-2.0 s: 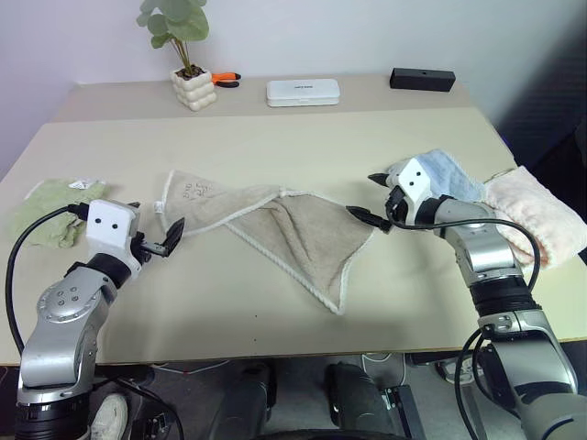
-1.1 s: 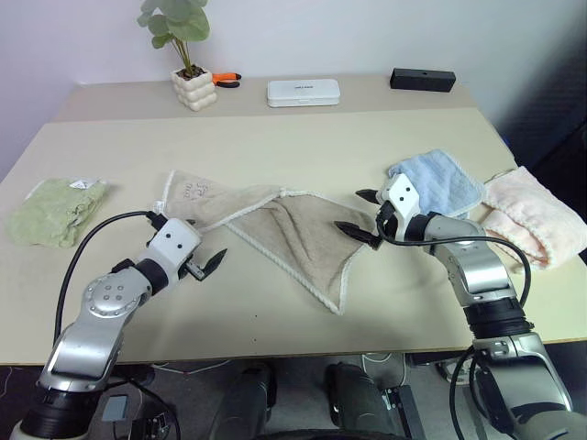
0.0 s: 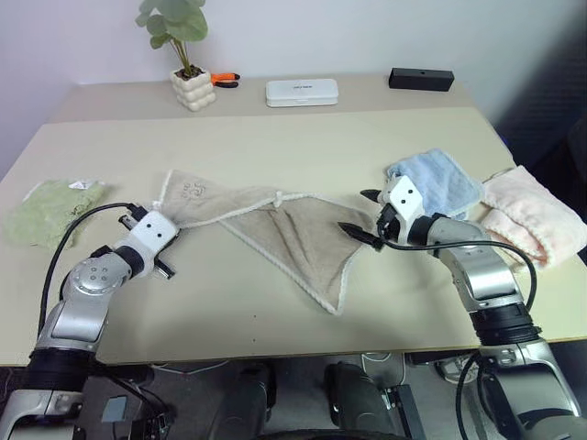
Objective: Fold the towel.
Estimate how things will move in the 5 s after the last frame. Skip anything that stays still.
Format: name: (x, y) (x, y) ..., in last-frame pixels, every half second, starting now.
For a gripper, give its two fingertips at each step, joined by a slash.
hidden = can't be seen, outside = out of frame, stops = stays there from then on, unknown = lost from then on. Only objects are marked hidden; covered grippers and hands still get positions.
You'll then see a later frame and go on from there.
beige towel: (279, 230) (277, 231) (277, 231) (258, 195) (234, 152) (234, 201) (234, 221) (234, 225) (235, 224) (235, 224) (251, 221)
left gripper: (176, 228)/(180, 231) (172, 226)/(176, 229) (173, 226)/(178, 229) (137, 202)/(142, 206) (93, 176)/(96, 181) (111, 218)/(117, 221) (119, 218)/(126, 220) (145, 211)/(170, 222) (205, 213)/(228, 231) (240, 215)/(262, 236) (240, 214)/(262, 234)
right gripper: (338, 223)/(360, 192) (356, 223)/(377, 197) (360, 218)/(364, 214) (362, 183)/(365, 178) (361, 145)/(363, 140) (353, 190)/(355, 185) (342, 187)/(344, 183) (337, 203)/(346, 188) (336, 219)/(342, 212) (332, 211)/(335, 207) (331, 206)/(334, 202)

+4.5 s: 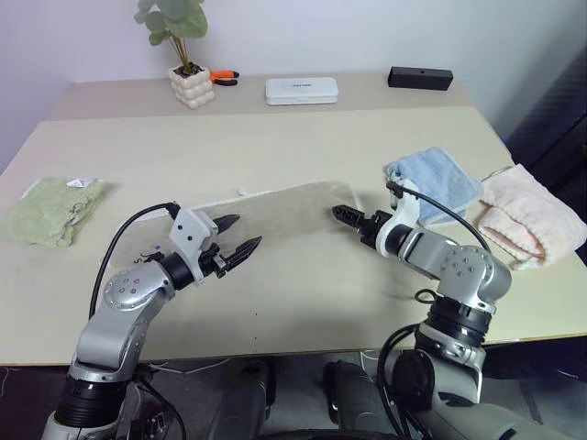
beige towel: (235, 224) (251, 221) (267, 219) (267, 223) (267, 224) (265, 224) (266, 224) (265, 223) (220, 218) (229, 223) (237, 226)
left gripper: (240, 215)/(262, 236) (240, 214)/(262, 234) (239, 213)/(261, 232) (230, 218)/(254, 236) (223, 214)/(249, 231) (205, 230)/(233, 239) (214, 243)/(223, 245) (202, 235)/(207, 238) (154, 206)/(158, 209) (245, 229)/(252, 232) (243, 229)/(261, 240)
right gripper: (332, 211)/(335, 207) (331, 206)/(334, 202) (330, 201)/(333, 197) (307, 226)/(310, 222) (319, 197)/(322, 194) (309, 210)/(311, 205) (280, 223)/(289, 184) (274, 240)/(283, 195) (286, 241)/(296, 197) (292, 235)/(305, 195) (292, 233)/(306, 195)

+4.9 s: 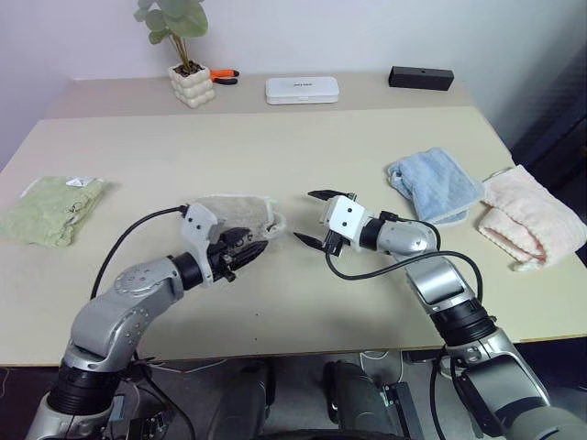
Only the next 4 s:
beige towel: (237, 226) (237, 227) (238, 227) (238, 227) (247, 215) (317, 166) (423, 168) (442, 169) (441, 170)
left gripper: (249, 229)/(268, 241) (219, 229)/(233, 237) (189, 229)/(198, 234) (168, 227)/(172, 229) (183, 226)/(187, 228) (197, 221)/(201, 222) (224, 209)/(228, 212) (229, 205)/(234, 207) (189, 196)/(193, 197)
right gripper: (293, 233)/(307, 193) (286, 231)/(302, 200) (278, 230)/(297, 207) (266, 233)/(288, 219) (267, 220)/(271, 217) (331, 169)/(335, 166) (433, 186)/(437, 182) (469, 168)/(476, 159) (379, 164)/(406, 142)

